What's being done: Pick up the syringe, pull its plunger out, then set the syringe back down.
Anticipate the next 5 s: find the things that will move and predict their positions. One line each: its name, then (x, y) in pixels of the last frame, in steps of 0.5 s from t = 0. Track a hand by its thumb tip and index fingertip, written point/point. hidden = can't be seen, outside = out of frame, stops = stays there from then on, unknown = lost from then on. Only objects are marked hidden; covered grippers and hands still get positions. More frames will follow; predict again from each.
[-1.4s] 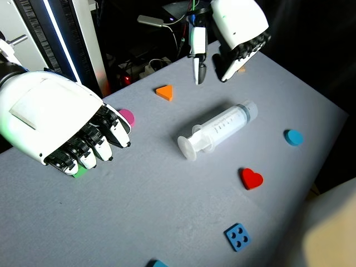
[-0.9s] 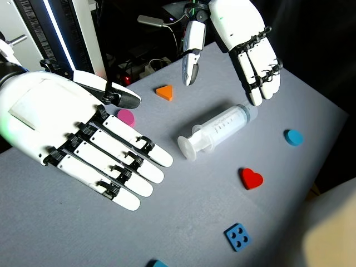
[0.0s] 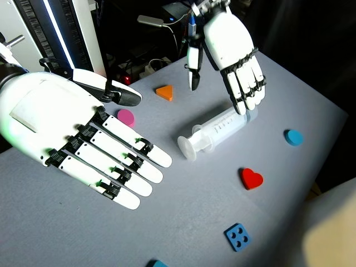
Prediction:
large translucent plastic syringe: (217, 130) (217, 130) (217, 130) (217, 130) (217, 130) (216, 128) (215, 127) (211, 124) (204, 121) (216, 120) (217, 120)
left white robot hand: (140, 99)/(170, 164) (140, 99)/(170, 164) (140, 100)/(171, 164) (140, 101)/(171, 164) (140, 101)/(171, 164) (139, 101)/(171, 164) (139, 102)/(170, 164) (139, 101)/(170, 164) (140, 100)/(171, 164) (136, 97)/(179, 145) (146, 103)/(195, 143)
right white robot hand: (193, 90)/(242, 114) (193, 100)/(240, 122) (193, 111)/(238, 130) (193, 119)/(236, 137) (193, 125)/(234, 143) (194, 125)/(230, 143) (195, 124)/(226, 143) (193, 123)/(220, 144) (186, 123)/(211, 144) (192, 118)/(219, 149) (192, 113)/(217, 150)

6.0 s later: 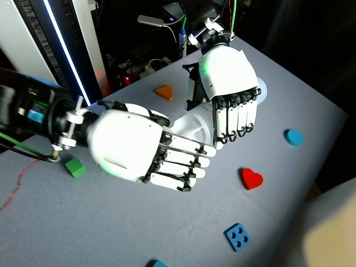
large translucent plastic syringe: (218, 120) (219, 120) (218, 120) (216, 119) (211, 121) (202, 127) (199, 131) (197, 132) (197, 132) (198, 132) (200, 131)
left white robot hand: (169, 122)/(215, 152) (175, 123)/(220, 154) (178, 124)/(218, 152) (179, 123)/(206, 146) (172, 125)/(194, 145) (159, 132)/(180, 156) (149, 140)/(169, 165) (141, 149)/(162, 175) (140, 150)/(160, 176) (140, 149)/(163, 181) (143, 141)/(181, 206)
right white robot hand: (192, 113)/(218, 149) (192, 113)/(219, 148) (191, 112)/(217, 148) (190, 112)/(215, 149) (188, 111)/(214, 149) (190, 111)/(215, 149) (194, 110)/(220, 148) (196, 110)/(223, 147) (197, 110)/(224, 147) (197, 109)/(225, 146) (199, 108)/(227, 144)

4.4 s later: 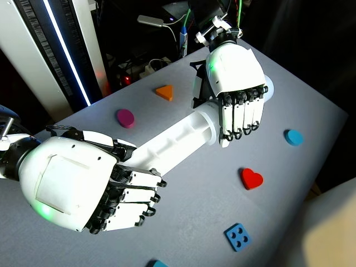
large translucent plastic syringe: (197, 132) (200, 131) (199, 131) (195, 135) (189, 141) (184, 144) (181, 146) (181, 150) (176, 154) (170, 162) (170, 162)
left white robot hand: (140, 150)/(160, 176) (143, 143)/(177, 201) (137, 124)/(179, 210) (124, 107)/(164, 196) (126, 119)/(156, 208) (129, 128)/(150, 230) (129, 131)/(149, 233) (129, 131)/(149, 233) (129, 131)/(149, 234) (129, 131)/(149, 234) (128, 132)/(147, 228)
right white robot hand: (197, 110)/(224, 147) (199, 109)/(226, 144) (198, 110)/(224, 144) (193, 117)/(215, 150) (187, 126)/(208, 156) (184, 128)/(202, 158) (182, 131)/(199, 162) (182, 135)/(199, 166) (176, 138)/(196, 169) (162, 143)/(196, 178) (159, 138)/(202, 176)

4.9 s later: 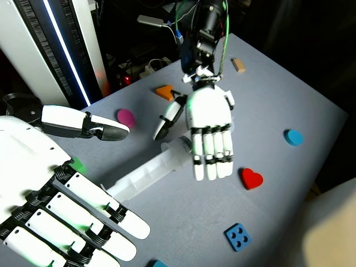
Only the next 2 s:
left white robot hand: (128, 132)/(149, 234) (125, 133)/(141, 207) (121, 133)/(134, 180) (120, 147)/(122, 171) (124, 157)/(120, 176)
right white robot hand: (156, 140)/(199, 180) (173, 133)/(215, 162) (190, 126)/(230, 144) (206, 123)/(227, 128) (216, 120)/(229, 118)

